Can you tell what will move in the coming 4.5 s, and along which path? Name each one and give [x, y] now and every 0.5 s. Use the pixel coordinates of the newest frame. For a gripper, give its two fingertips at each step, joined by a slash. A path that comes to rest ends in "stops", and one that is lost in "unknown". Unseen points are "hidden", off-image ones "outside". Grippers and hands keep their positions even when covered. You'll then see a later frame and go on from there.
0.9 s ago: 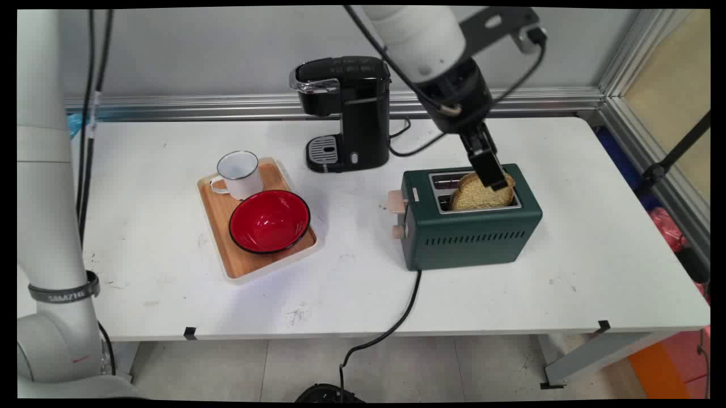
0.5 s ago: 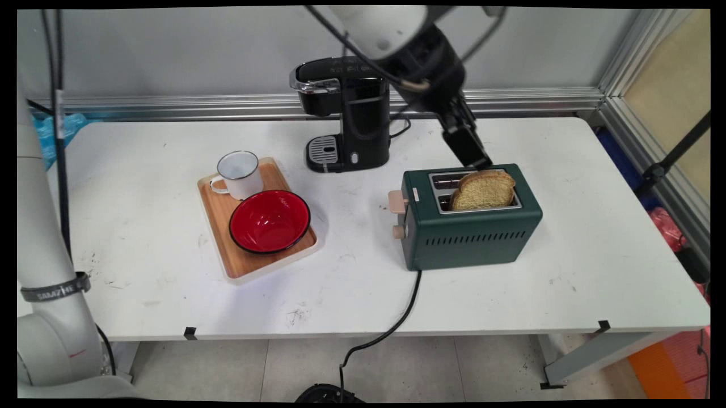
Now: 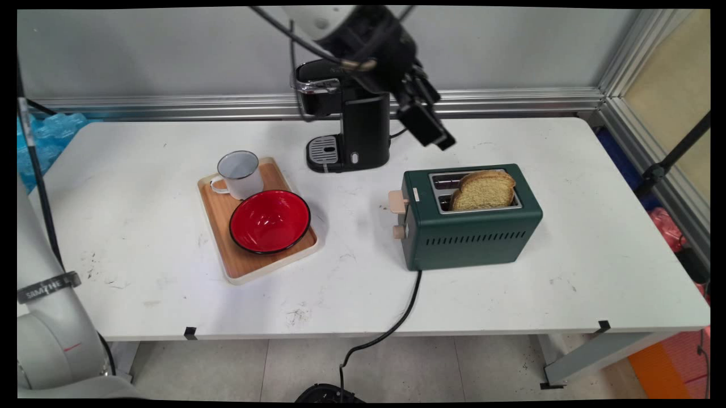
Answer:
slice of bread: [482, 195] [482, 195] [482, 195] [482, 195] [482, 195] [482, 195] [481, 199] [480, 204] [480, 207] [479, 211]
beige toaster lever: [397, 202] [397, 202] [397, 202] [397, 202] [397, 202] [397, 203] [397, 208] [398, 214] [398, 217] [398, 221]
black robot gripper: [447, 146]/[438, 102] [424, 142]/[416, 95] [416, 156]/[413, 126] [409, 170]/[412, 161] [401, 183]/[404, 177] [393, 196]/[395, 189] [392, 206]/[394, 199] [392, 213]/[394, 206] [394, 218]/[396, 211] [395, 221]/[397, 214]

